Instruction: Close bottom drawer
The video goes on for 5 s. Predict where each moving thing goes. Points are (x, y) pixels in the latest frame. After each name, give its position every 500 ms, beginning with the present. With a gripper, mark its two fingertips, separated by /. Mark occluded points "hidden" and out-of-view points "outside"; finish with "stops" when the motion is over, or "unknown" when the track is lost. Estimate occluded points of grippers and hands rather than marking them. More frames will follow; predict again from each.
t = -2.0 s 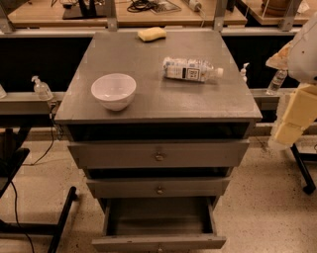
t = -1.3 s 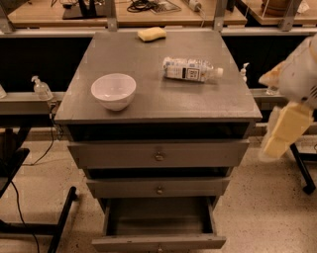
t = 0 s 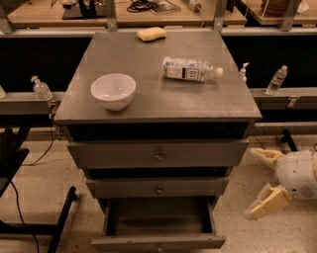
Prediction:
robot gripper with yellow fingers: (252, 151)/(247, 216) (250, 178)/(250, 240) (242, 196)/(243, 251) (239, 195)/(238, 251) (225, 204)/(223, 251) (212, 207)/(211, 251) (206, 207)/(204, 251) (196, 209)/(191, 251) (191, 211)/(186, 251) (191, 213)/(187, 249) (191, 215)/(188, 246)

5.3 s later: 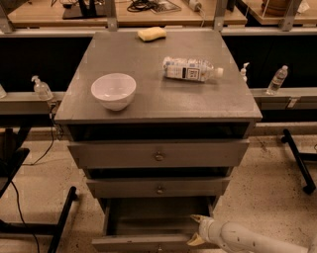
robot gripper with yellow fingers: (191, 216)/(188, 244) (189, 217)/(187, 241) (188, 216)/(186, 239) (187, 215)/(185, 236) (186, 211)/(184, 235) (186, 210)/(182, 227) (184, 216)/(182, 223) (185, 229)/(184, 233) (185, 238)/(184, 241) (185, 237)/(184, 240) (182, 237)/(181, 240)

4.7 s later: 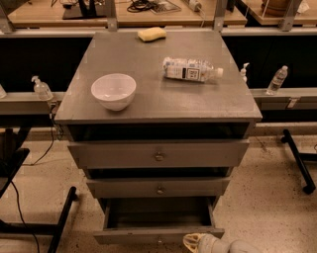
gray wooden drawer: (159, 220) (159, 220) (159, 220) (159, 220) (159, 218) (159, 216) (158, 213) (159, 212) (159, 211) (159, 209) (159, 207)
robot gripper with yellow fingers: (184, 237)/(183, 240) (181, 238)/(180, 241) (178, 238)/(177, 241) (176, 238)/(175, 241) (175, 237)/(174, 240) (176, 233)/(175, 236) (177, 228)/(176, 231) (177, 227)/(176, 230) (176, 224)/(175, 227) (175, 221)/(174, 224) (174, 218)/(173, 220)

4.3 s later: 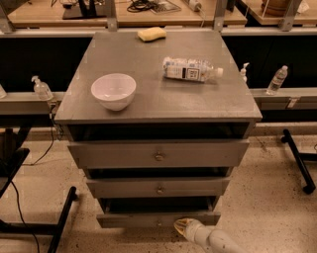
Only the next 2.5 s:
robot gripper with yellow fingers: (175, 222)/(174, 225) (174, 219)/(173, 222) (173, 216)/(172, 218) (173, 213)/(172, 216) (173, 211)/(172, 213) (173, 222)/(172, 225)

